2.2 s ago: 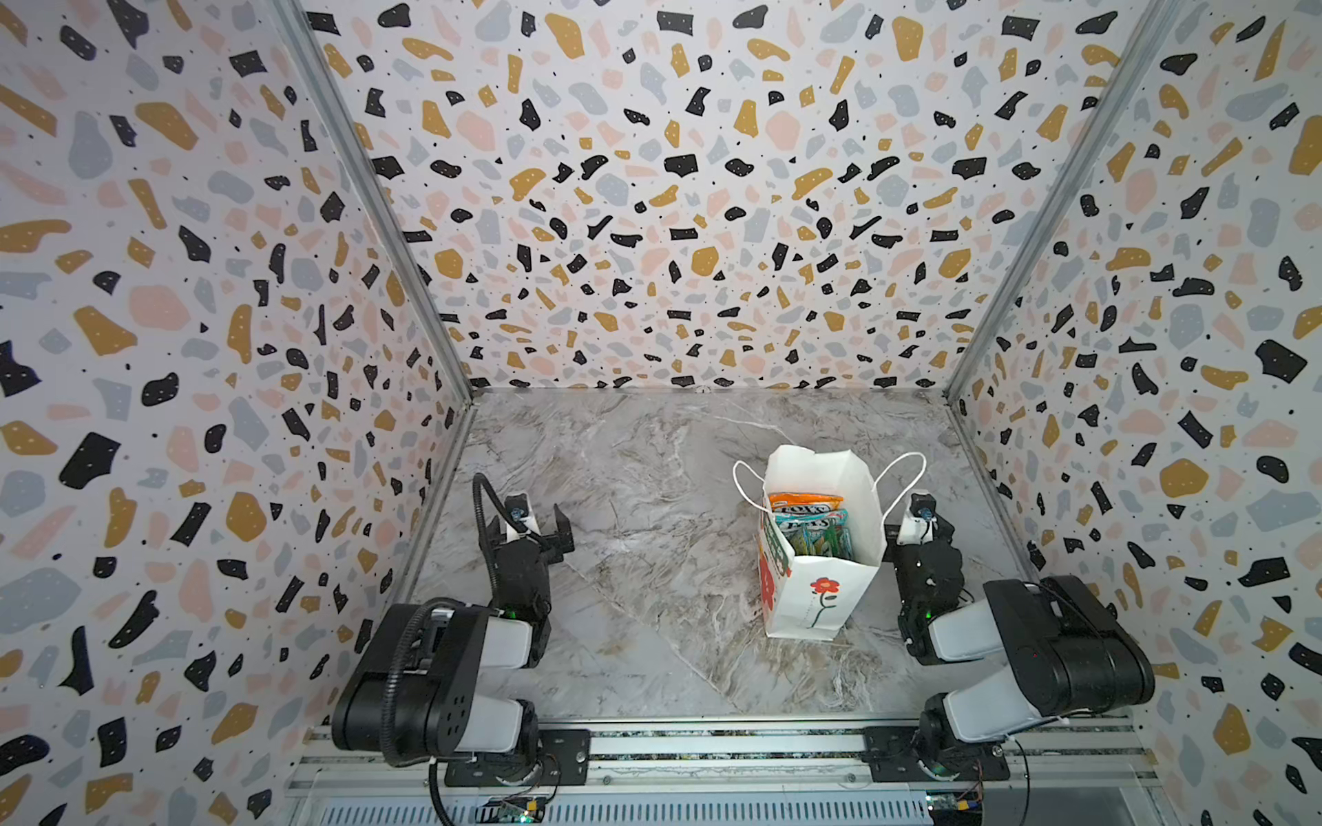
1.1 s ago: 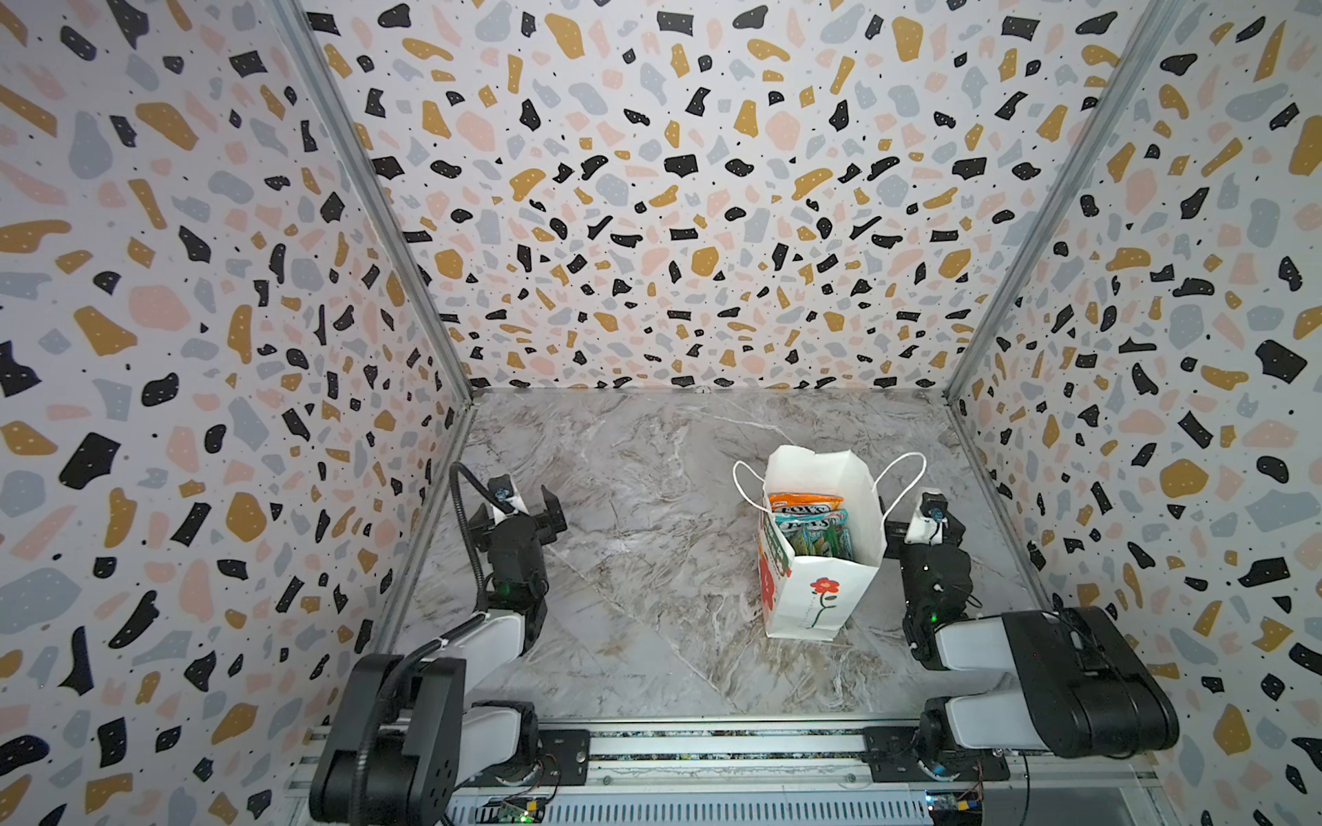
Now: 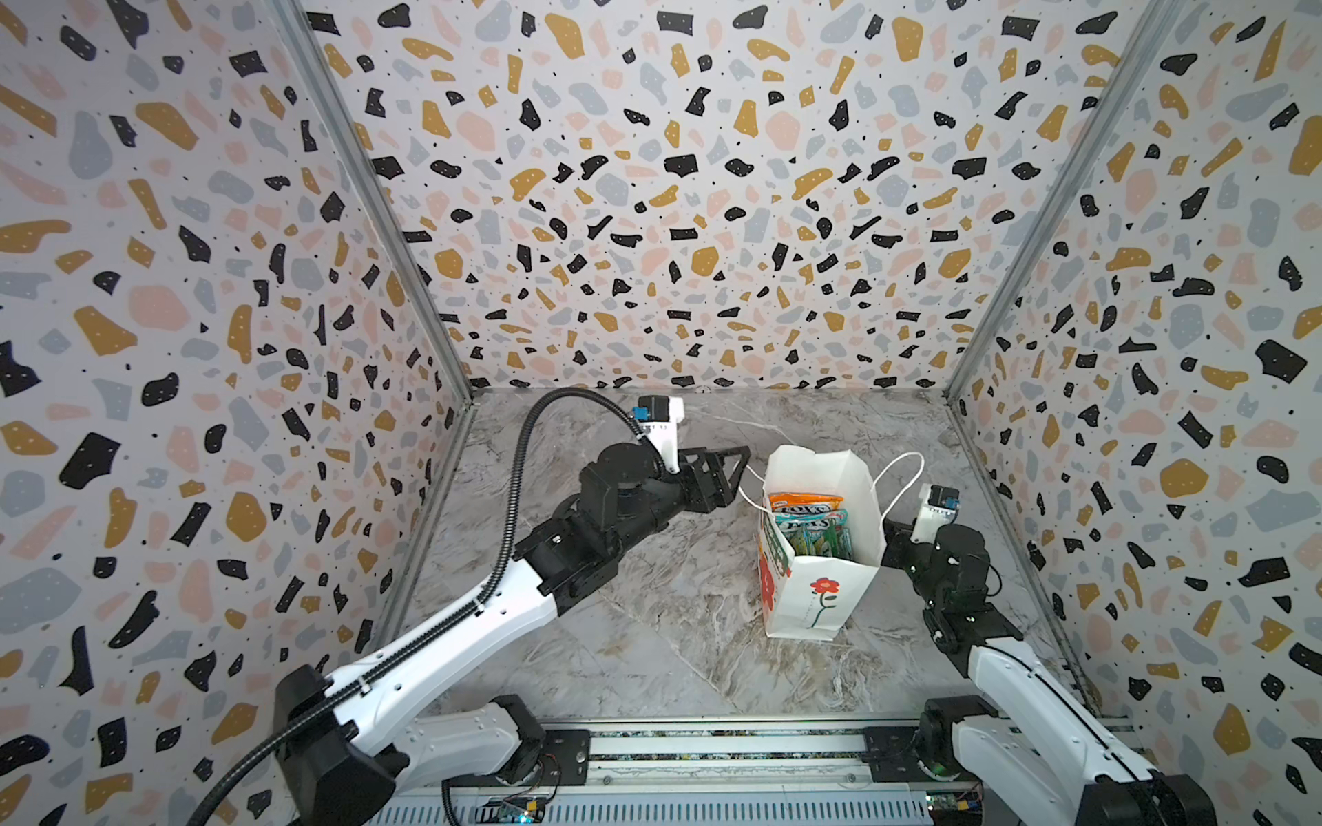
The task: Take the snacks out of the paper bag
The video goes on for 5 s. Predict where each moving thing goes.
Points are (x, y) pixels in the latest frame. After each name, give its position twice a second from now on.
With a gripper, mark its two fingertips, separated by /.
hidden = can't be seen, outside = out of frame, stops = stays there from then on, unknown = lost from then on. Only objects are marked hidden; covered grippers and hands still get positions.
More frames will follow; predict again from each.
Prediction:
white paper bag: (818, 545) (818, 545) (806, 544) (767, 524) (718, 492) (696, 468) (706, 473) (714, 509) stops
teal snack packet: (808, 533) (808, 533) (798, 530) (765, 509) (720, 477) (700, 452) (712, 466) (725, 499) stops
orange snack packet: (806, 512) (806, 512) (795, 511) (766, 493) (732, 464) (715, 442) (728, 456) (741, 489) (741, 487) stops
yellow-green snack packet: (785, 545) (785, 545) (773, 543) (740, 520) (699, 484) (678, 458) (685, 470) (699, 506) stops
robot's left gripper: (707, 451)/(747, 452) (740, 466)/(764, 466) (750, 456)/(751, 456) (711, 415)/(713, 415) (712, 393)/(713, 394) (711, 379)/(712, 380) (711, 396)/(712, 397) (745, 431)/(746, 432) stops
robot's right gripper: (865, 511)/(910, 521) (860, 514)/(904, 523) (849, 524)/(892, 531) (784, 554)/(819, 548) (713, 542)/(744, 532) (679, 504)/(708, 495) (745, 526)/(779, 523) (814, 500)/(857, 507) (753, 517)/(788, 493) (707, 541)/(738, 515) (729, 516)/(762, 497)

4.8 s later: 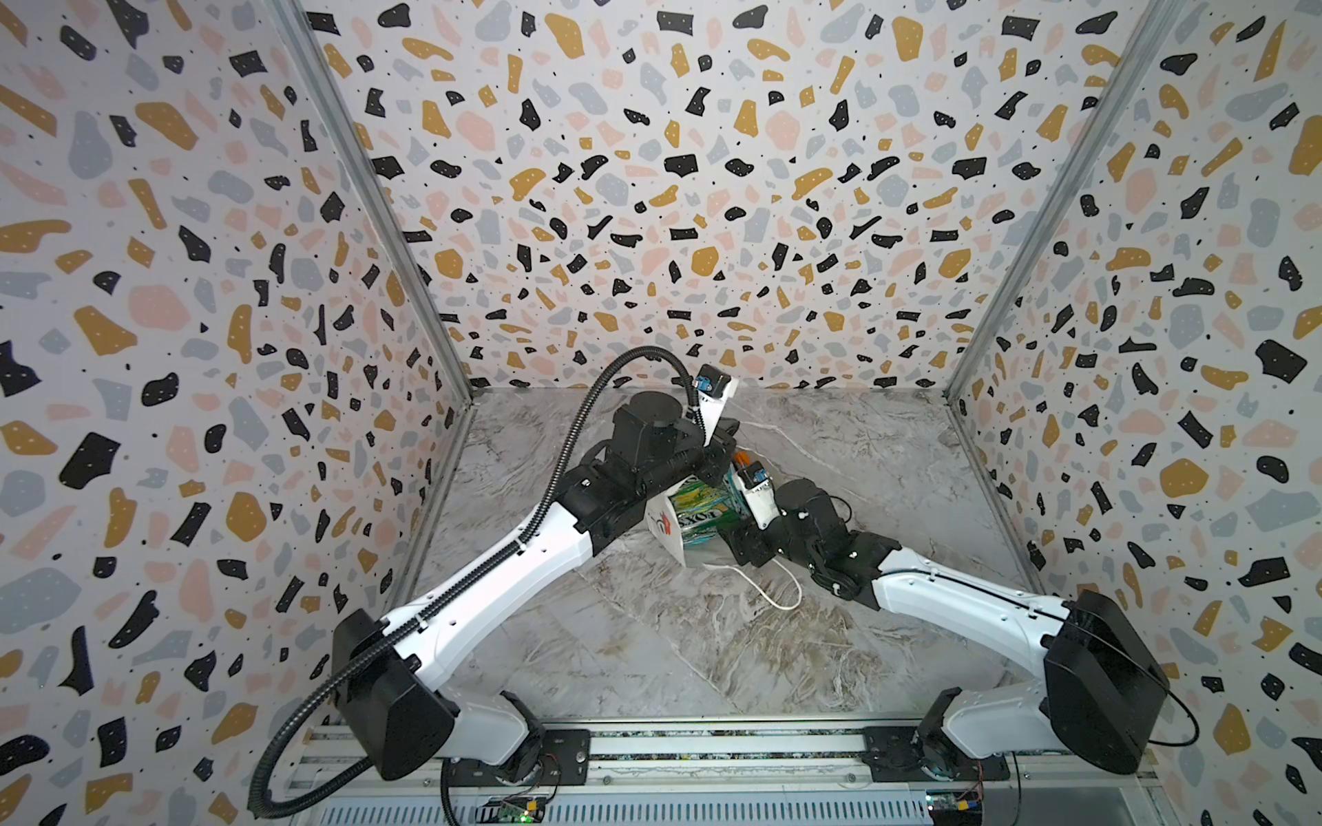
white paper bag: (708, 508) (706, 500) (706, 502) (706, 504) (708, 504) (721, 487) (723, 491) (733, 497) (733, 498) (733, 496) (737, 513)
teal snack packet: (721, 504) (719, 506) (719, 506) (719, 506) (725, 510) (752, 485) (799, 473) (871, 442) (863, 459) (824, 442) (816, 450)
orange snack packet: (740, 479) (737, 477) (737, 477) (737, 477) (737, 479) hidden (744, 498) (746, 500) (746, 500) (746, 500) (750, 515)
robot's left gripper: (739, 426)/(740, 427) (740, 426)/(742, 427) (743, 428)/(744, 429) (744, 429)/(745, 429) (734, 426)/(735, 426) (734, 427)/(735, 428) (746, 440)/(747, 441) (751, 447)/(752, 448) (750, 448)/(751, 449) (750, 456)/(751, 457) (761, 465)/(762, 466)
robot's right gripper: (719, 527)/(751, 507) (729, 508)/(757, 490) (732, 502)/(750, 490) (736, 492)/(737, 492) (746, 498)/(746, 498) (762, 489)/(762, 489) (801, 473)/(801, 472) (880, 436)/(880, 436) (866, 454)/(866, 454) (823, 435)/(823, 435) (825, 444)/(827, 445)

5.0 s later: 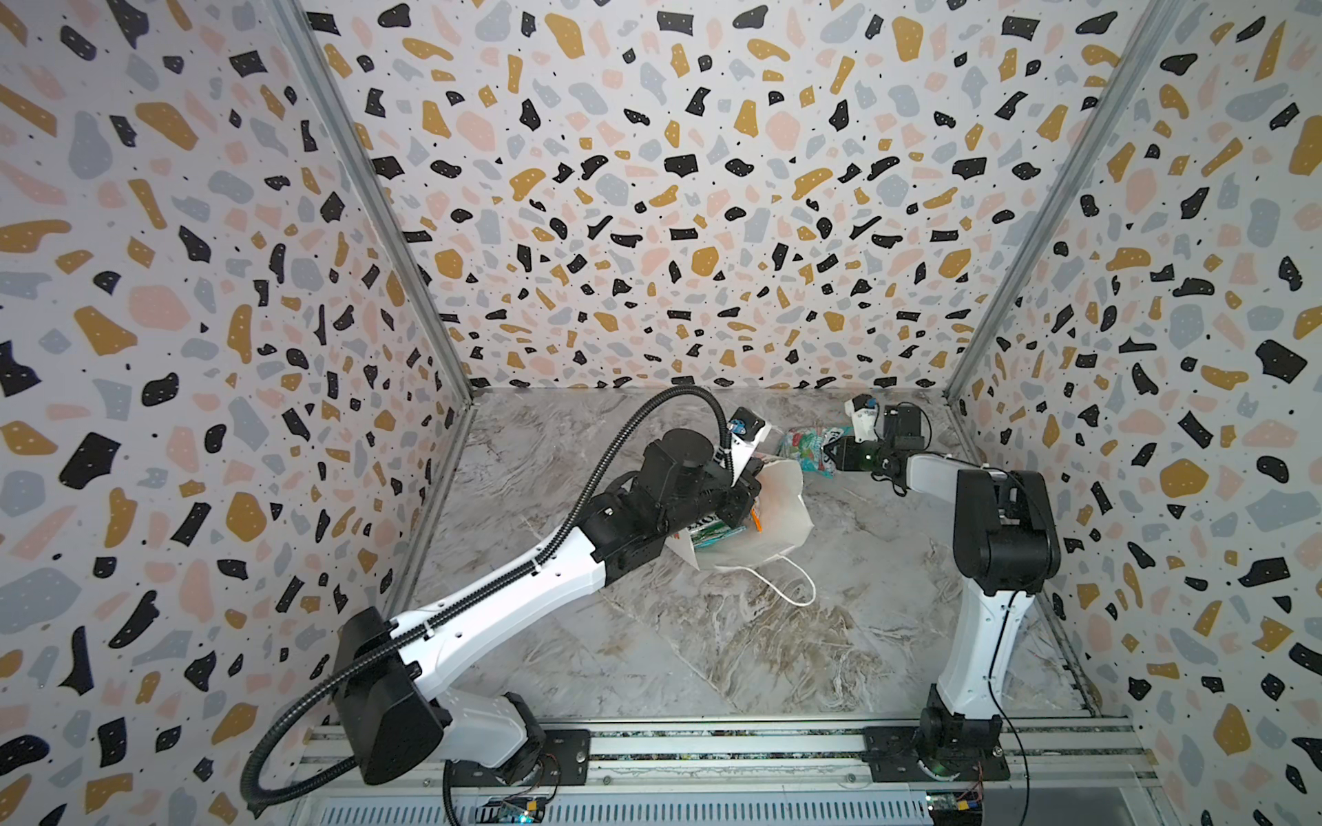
white paper bag: (737, 514) (742, 555) (742, 553) (740, 549) stops
robot's right gripper: (826, 445)/(830, 446) (844, 456)/(868, 459) (831, 472)/(856, 463) (790, 527)/(806, 506) (744, 569)/(758, 549) (746, 559)/(765, 543) (752, 546)/(768, 535) (742, 529)/(757, 521) (751, 520)/(752, 519) (755, 531)/(755, 531) (765, 540)/(765, 540)

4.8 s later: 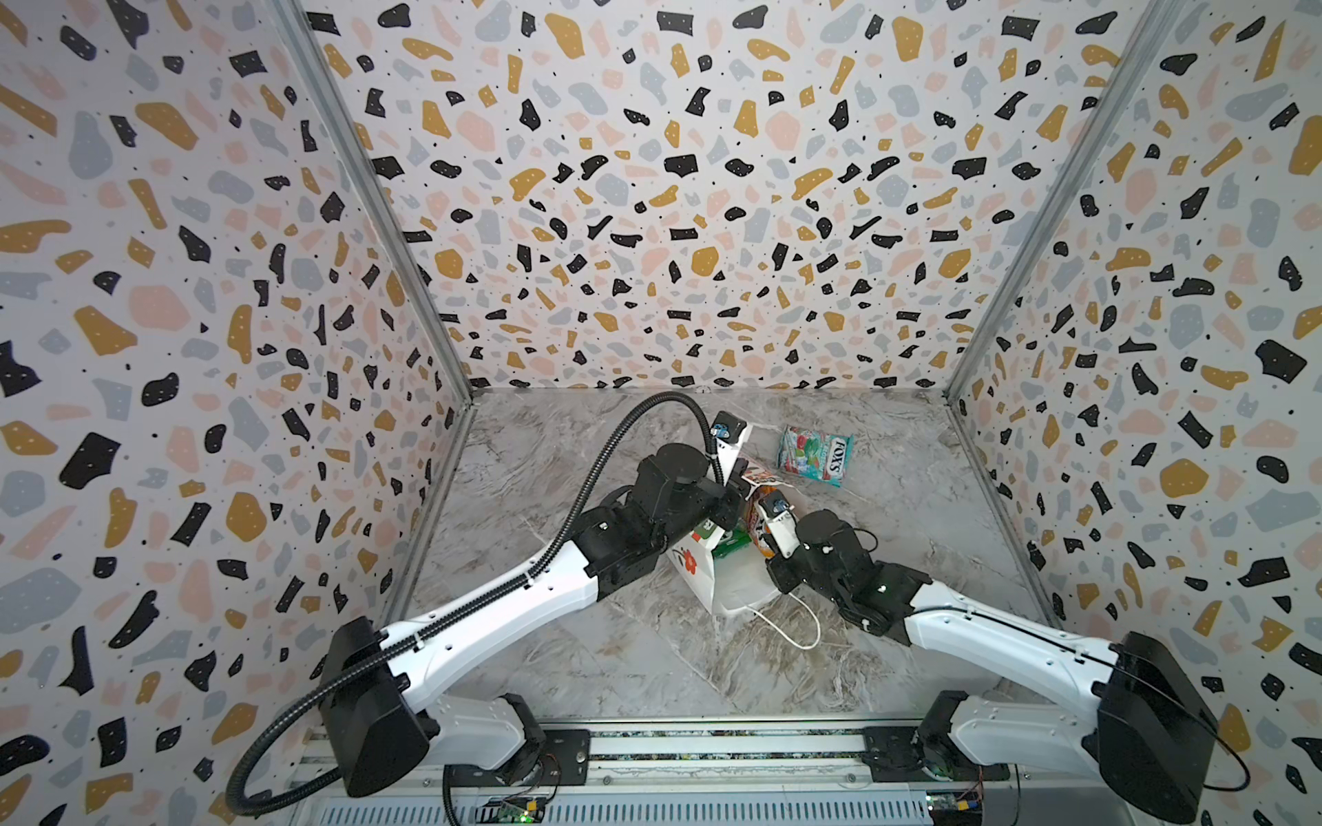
orange snack packet: (764, 533) (775, 529) (801, 507) (844, 471) (889, 447) (890, 456) (887, 453) (882, 479) (888, 475) stops
robot's right gripper: (763, 537)/(763, 537) (766, 539)/(766, 539) (786, 518)/(786, 518) (829, 479)/(829, 479) (888, 436)/(888, 436) (890, 445)/(890, 445) (883, 437)/(883, 437) (887, 477)/(887, 477) (899, 487)/(902, 488) (901, 481)/(925, 488) (874, 475)/(897, 478)

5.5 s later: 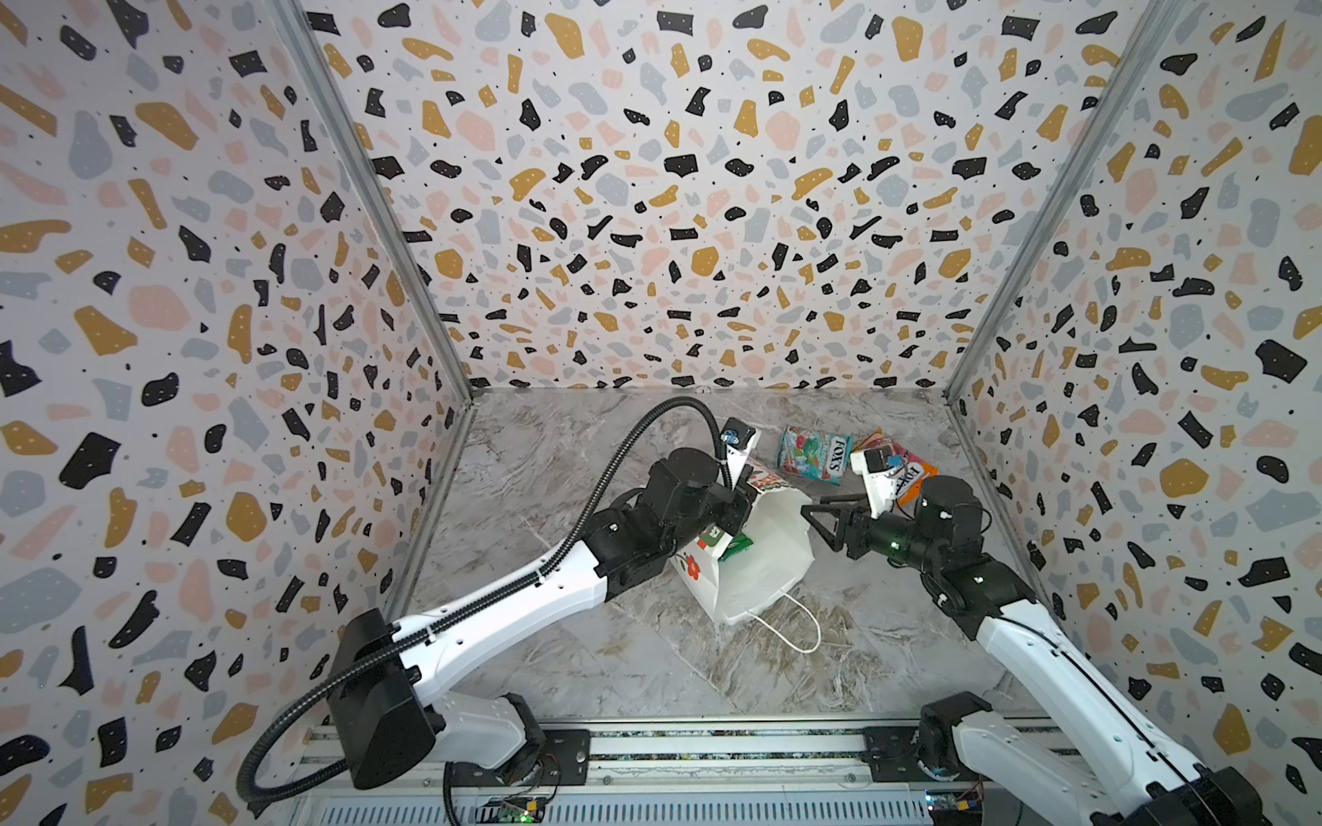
yellow-green snack packet: (717, 537) (717, 537) (717, 537) (717, 537) (717, 536) (717, 535) (717, 535) (718, 533) (724, 534) (734, 537) (747, 535)
robot's right gripper: (803, 512)/(819, 504) (758, 562)/(770, 549) (732, 575)/(744, 566) (719, 551)/(730, 550) (713, 533)/(721, 537) (702, 508)/(714, 517) (700, 508)/(713, 519) (699, 507)/(699, 507) (703, 517)/(703, 518) (723, 533)/(723, 533) (747, 539)/(747, 539)

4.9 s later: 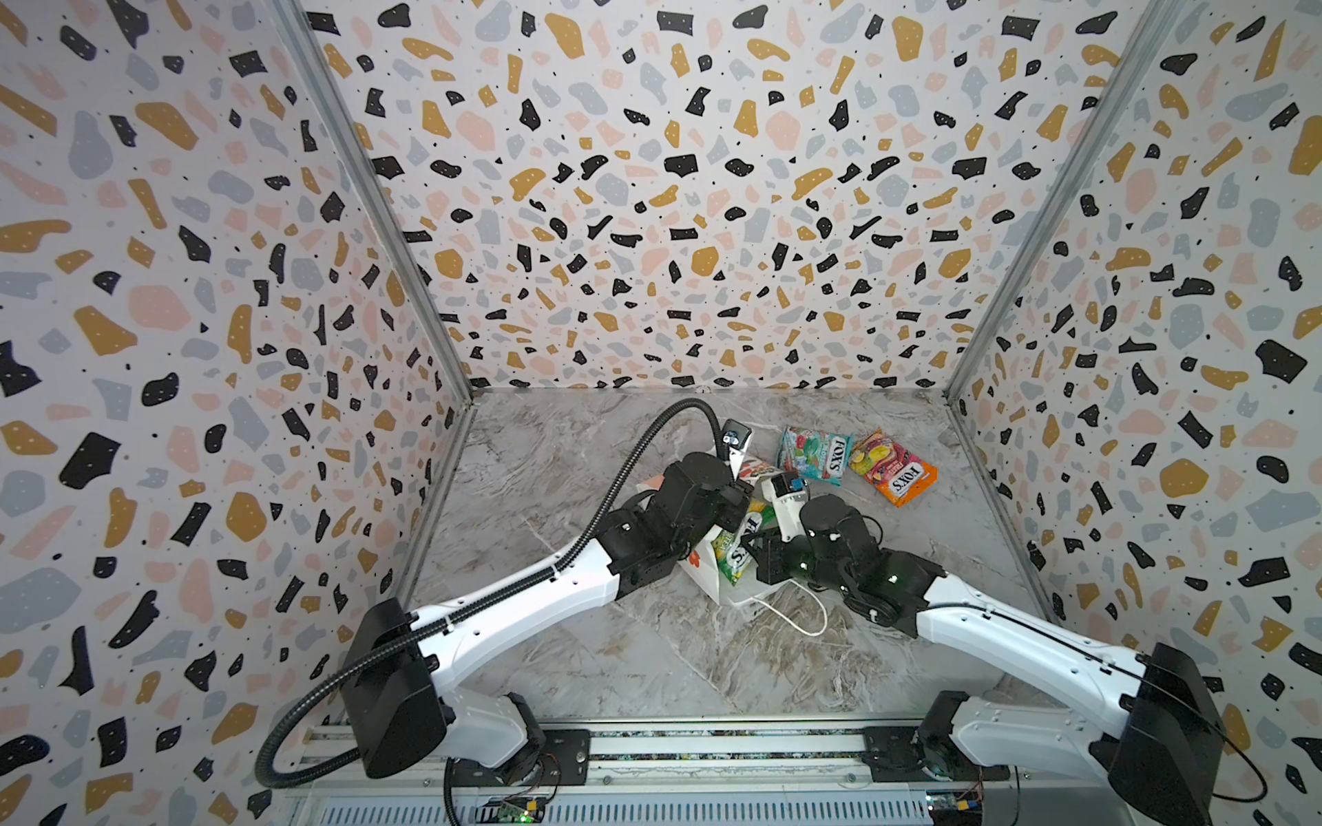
yellow-green snack packet: (742, 539) (767, 519) (803, 489) (880, 473) (859, 494) (839, 516) (829, 525) stops
robot's right gripper: (740, 541)/(740, 541) (774, 531)/(774, 531) (816, 513)/(816, 513) (879, 495)/(879, 495) (874, 526)/(874, 526) (820, 524)/(820, 524) (816, 526)/(816, 526) (816, 517)/(834, 517) (836, 494)/(857, 495) (809, 515)/(824, 509) (753, 567)/(765, 558)

